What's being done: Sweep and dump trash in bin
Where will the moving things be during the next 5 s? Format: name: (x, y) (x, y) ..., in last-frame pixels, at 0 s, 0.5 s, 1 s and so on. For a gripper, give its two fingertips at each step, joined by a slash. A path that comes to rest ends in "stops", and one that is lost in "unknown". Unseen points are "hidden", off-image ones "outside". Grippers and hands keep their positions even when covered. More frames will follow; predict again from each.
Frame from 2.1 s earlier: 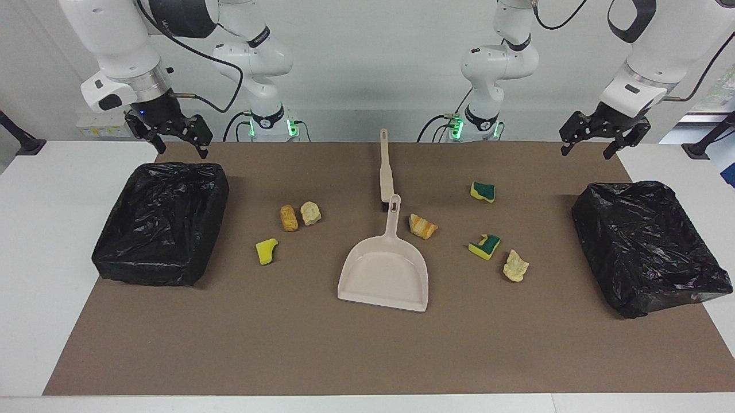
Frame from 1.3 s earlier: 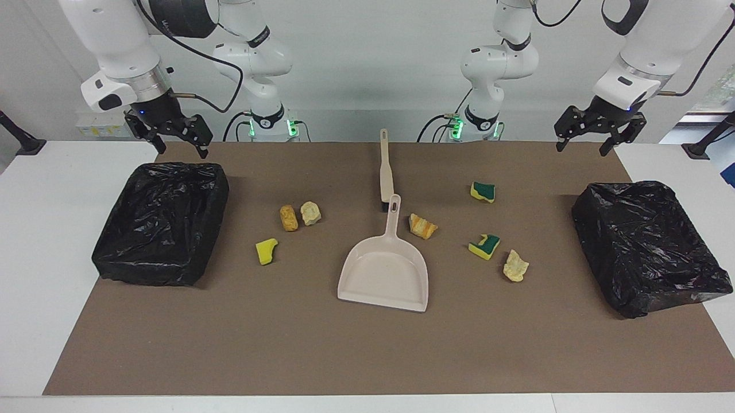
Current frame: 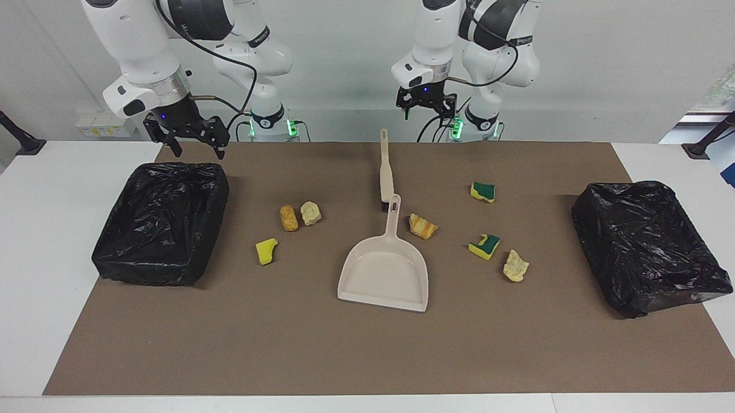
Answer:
beige hand brush: (386, 174) (386, 174) (386, 174) (386, 174) (386, 173) (403, 170) (457, 174) (510, 182) (523, 180) (502, 179) (494, 197)
green and yellow sponge: (482, 192) (482, 192) (482, 192) (482, 192) (482, 192) (482, 192) (482, 192) (482, 192) (482, 192) (482, 194) (479, 208)
robot's left gripper: (409, 118)/(440, 125) (382, 126)/(410, 131) (371, 139)/(398, 142) (372, 147)/(398, 151) (379, 151)/(391, 152) (392, 141)/(400, 141) (437, 142)/(445, 140) (492, 159)/(498, 155) (499, 157)/(506, 153) (473, 155)/(478, 150) (463, 181)/(468, 176)
robot's right gripper: (181, 154)/(220, 156) (182, 155)/(221, 157) (182, 155)/(221, 157) (187, 156)/(226, 158) (206, 172)/(245, 171) (247, 203)/(285, 202) (311, 223)/(345, 227) (362, 223)/(393, 229) (380, 220)/(407, 225) (381, 221)/(403, 224) (385, 223)/(396, 223)

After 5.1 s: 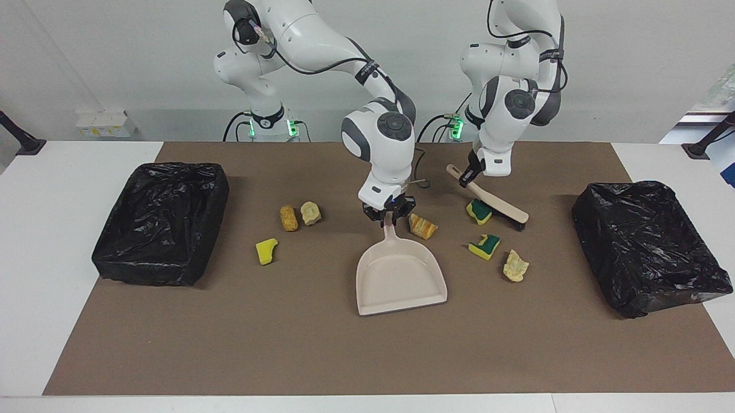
beige dustpan: (399, 272) (372, 264) (355, 238) (353, 227) (359, 229) (361, 231) (362, 232) (363, 234) (365, 239) (364, 240) (347, 226)
beige hand brush: (493, 201) (495, 215) (517, 230) (537, 244) (529, 243) (496, 239) (444, 224) (405, 211) (390, 204) (400, 204) (415, 196)
green and yellow sponge: (479, 211) (480, 229) (493, 239) (502, 245) (500, 245) (471, 239) (428, 221) (392, 206) (366, 197) stops
green and yellow sponge: (485, 245) (484, 254) (489, 264) (490, 265) (488, 266) (457, 262) (406, 246) (368, 235) (355, 238) (352, 242) (334, 229)
striped golden bread piece: (423, 226) (423, 226) (423, 226) (423, 226) (423, 226) (423, 226) (406, 220) (379, 213) (363, 216) (360, 218) (342, 204)
pale pastry piece: (516, 266) (516, 266) (516, 266) (516, 266) (513, 266) (480, 261) (426, 244) (387, 235) (373, 237) (375, 238) (359, 224)
robot's left gripper: (463, 186)/(467, 181) (464, 200)/(468, 196) (491, 207)/(497, 204) (516, 218)/(524, 217) (511, 214)/(519, 213) (486, 209)/(494, 209) (437, 196)/(445, 197) (401, 181)/(409, 182) (381, 174)/(389, 175) (386, 173)/(395, 173) (411, 168)/(419, 168)
robot's right gripper: (383, 225)/(393, 224) (330, 230)/(338, 224) (304, 230)/(306, 220) (314, 224)/(314, 214) (317, 225)/(318, 215) (320, 224)/(321, 215) (319, 224)/(321, 215) (319, 225)/(321, 216) (318, 235)/(320, 226) (315, 242)/(316, 232) (296, 238)/(297, 228)

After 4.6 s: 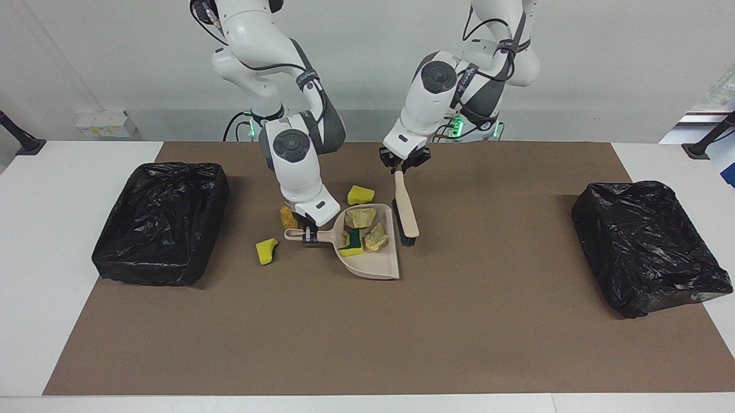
beige dustpan: (364, 240) (340, 221) (320, 206) (308, 195) (317, 194) (328, 195) (333, 198) (333, 200) (326, 202) (290, 203) (219, 208)
beige hand brush: (404, 204) (420, 193) (402, 183) (384, 175) (377, 175) (365, 175) (352, 173) (356, 166) (372, 156) (378, 151) (380, 155)
green and yellow sponge: (361, 195) (361, 195) (361, 195) (361, 195) (360, 195) (354, 198) (340, 202) (346, 201) (343, 201) (308, 201) (238, 209)
green and yellow sponge: (351, 242) (328, 224) (310, 211) (301, 201) (312, 198) (319, 197) (316, 197) (316, 199) (306, 200) (267, 200) (195, 204)
striped golden bread piece: (359, 218) (336, 198) (315, 186) (303, 178) (317, 177) (329, 178) (333, 180) (336, 181) (329, 182) (295, 182) (231, 188)
pale pastry piece: (376, 237) (353, 219) (332, 204) (321, 194) (331, 193) (335, 194) (327, 191) (322, 188) (312, 188) (274, 188) (204, 192)
robot's left gripper: (393, 172)/(401, 172) (412, 165)/(420, 164) (375, 152)/(383, 150) (363, 148)/(370, 146) (356, 151)/(362, 149) (348, 151)/(354, 150) (330, 144)/(337, 144) (338, 137)/(346, 137) (363, 127)/(372, 126) (362, 121)/(369, 120) (369, 130)/(377, 129)
robot's right gripper: (313, 242)/(314, 233) (287, 230)/(287, 220) (269, 207)/(269, 197) (263, 193)/(263, 184) (273, 186)/(273, 178) (286, 185)/(288, 177) (293, 193)/(294, 185) (289, 197)/(291, 189) (282, 199)/(284, 191) (239, 196)/(243, 187) (159, 195)/(164, 185)

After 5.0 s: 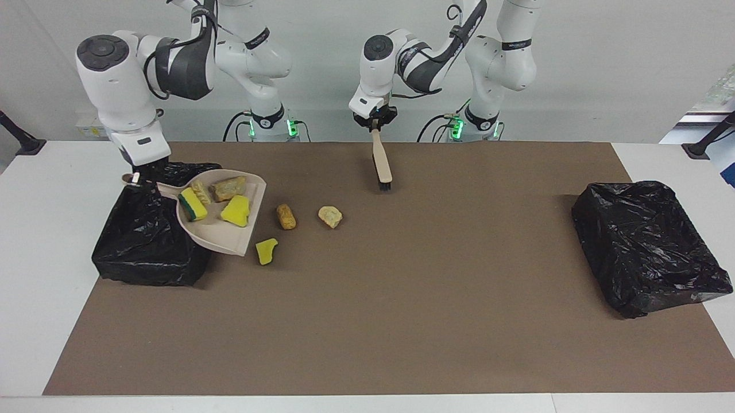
beige dustpan: (216, 209) (153, 199) (121, 178) (105, 170) (110, 171) (175, 192) (243, 215) (305, 239) (381, 257) (396, 271) (403, 282)
beige hand brush: (380, 155) (386, 167) stops
green and yellow sponge: (235, 210) (183, 202) (164, 189) (179, 200) (153, 203) stops
green and yellow sponge: (192, 204) (156, 225) (130, 209) (141, 229) (135, 232) stops
striped golden bread piece: (229, 188) (174, 179) (147, 164) (166, 189) (155, 189) stops
pale pastry piece: (201, 193) (165, 201) (147, 190) (197, 200) stops
robot's left gripper: (369, 131)/(377, 130) (375, 141)/(382, 141) (372, 144)/(391, 143) (377, 145)/(404, 141) (421, 140)/(454, 137) (468, 137)/(506, 138) (515, 141)/(555, 141) (529, 143)/(568, 142) (543, 144)/(584, 146) (550, 146)/(591, 148) (551, 147)/(592, 148)
robot's right gripper: (156, 195)/(162, 185) (90, 176)/(98, 167) (56, 151)/(63, 141) (37, 144)/(43, 134) (38, 140)/(45, 130) (111, 162)/(120, 153) (195, 173)/(205, 166) (275, 193)/(286, 189) (360, 208)/(371, 205) (394, 233)/(405, 232) (371, 221)/(404, 223)

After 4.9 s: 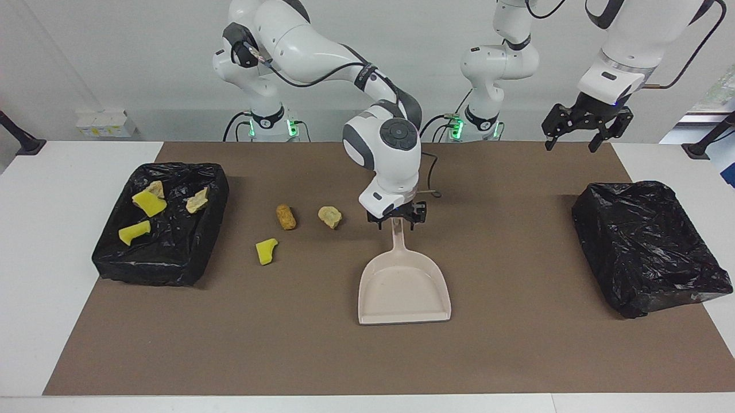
beige hand brush: (384, 170) (384, 170) (384, 170) (384, 170) (384, 170) (384, 170) (382, 170) (375, 170) (342, 172) (302, 181) (263, 211)
robot's left gripper: (551, 147)/(591, 149) (555, 150)/(596, 151) (554, 149)/(595, 151) (560, 149)/(602, 149) (524, 156)/(564, 157) (433, 206)/(469, 207) (396, 232)/(429, 233) (381, 233)/(412, 231) (392, 239)/(410, 237) (395, 238)/(406, 238) (421, 240)/(432, 244)
robot's right gripper: (382, 228)/(409, 228) (361, 185)/(394, 183) (368, 164)/(398, 161) (362, 148)/(387, 145) (360, 142)/(382, 139) (361, 145)/(380, 142) (366, 147)/(378, 146) (369, 145)/(376, 145) (335, 142)/(343, 141) (299, 148)/(307, 148) (258, 183)/(267, 183)

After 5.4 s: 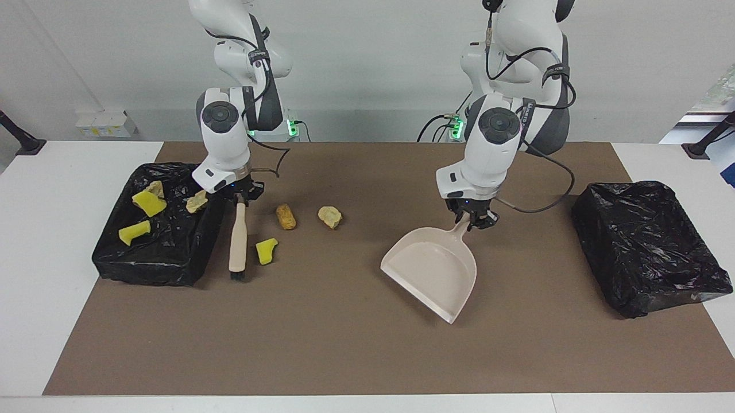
beige dustpan: (434, 266) (444, 236) (426, 225) (417, 226) (417, 226) (417, 226) (416, 225) (413, 222) (410, 218) stops
beige hand brush: (239, 236) (265, 222) (290, 216) (326, 209) (362, 205) (369, 191) (311, 183) (283, 176) (288, 177) (311, 190) (337, 203)
yellow sponge piece: (266, 250) (282, 242) (306, 239) (340, 235) (377, 232) (394, 223) (394, 223) (392, 219) (388, 215) stops
orange-brown nugget: (286, 216) (287, 215) (295, 212) (305, 208) (305, 208) (305, 208) (305, 208) (305, 208) (309, 209) (319, 213) (348, 221)
pale bread chunk: (330, 216) (330, 216) (330, 216) (335, 216) (350, 217) (356, 219) (356, 219) (356, 219) (356, 219) (356, 219) (365, 219)
robot's left gripper: (461, 220)/(471, 226) (481, 200)/(488, 208) (461, 200)/(466, 208) (455, 205)/(460, 214) (455, 206)/(459, 215) (455, 206)/(459, 215) (455, 206)/(459, 214) (453, 204)/(457, 212) (447, 198)/(451, 207) stops
robot's right gripper: (238, 204)/(247, 204) (261, 191)/(270, 189) (287, 186)/(295, 186) (329, 179)/(337, 180) (361, 174)/(369, 173) (362, 155)/(370, 153) (306, 147)/(314, 147) (291, 137)/(298, 139) (300, 145)/(307, 148) (324, 161)/(331, 163) (342, 173)/(350, 174)

